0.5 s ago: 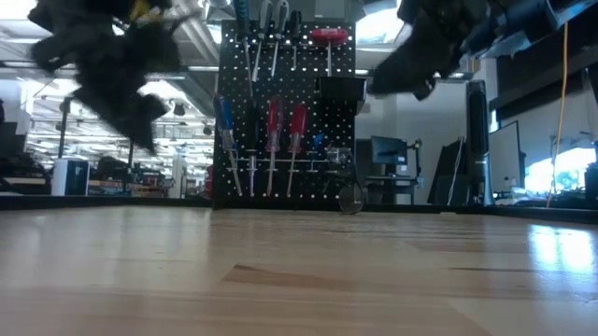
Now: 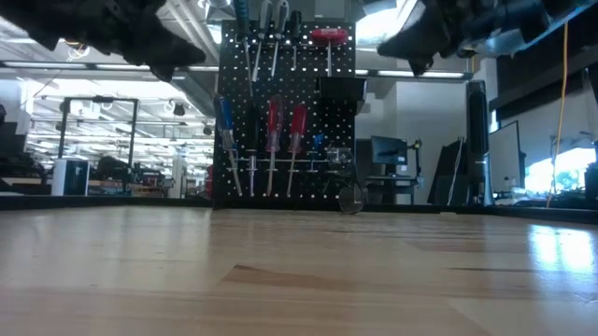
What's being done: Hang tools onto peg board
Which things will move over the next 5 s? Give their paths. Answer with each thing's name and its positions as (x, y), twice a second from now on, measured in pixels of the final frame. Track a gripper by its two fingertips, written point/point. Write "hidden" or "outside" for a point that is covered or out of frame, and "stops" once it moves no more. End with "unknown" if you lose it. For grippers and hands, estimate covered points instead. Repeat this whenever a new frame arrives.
robot's left gripper: (205, 61)/(203, 59) (182, 56)/(182, 56) (172, 77)/(172, 77) (170, 81)/(169, 81) (168, 80)/(168, 80) (168, 95)/(168, 95) stops
robot's right gripper: (379, 45)/(377, 48) (409, 75)/(409, 76) (437, 90)/(437, 90) (460, 77)/(459, 78) (477, 75)/(476, 76) stops

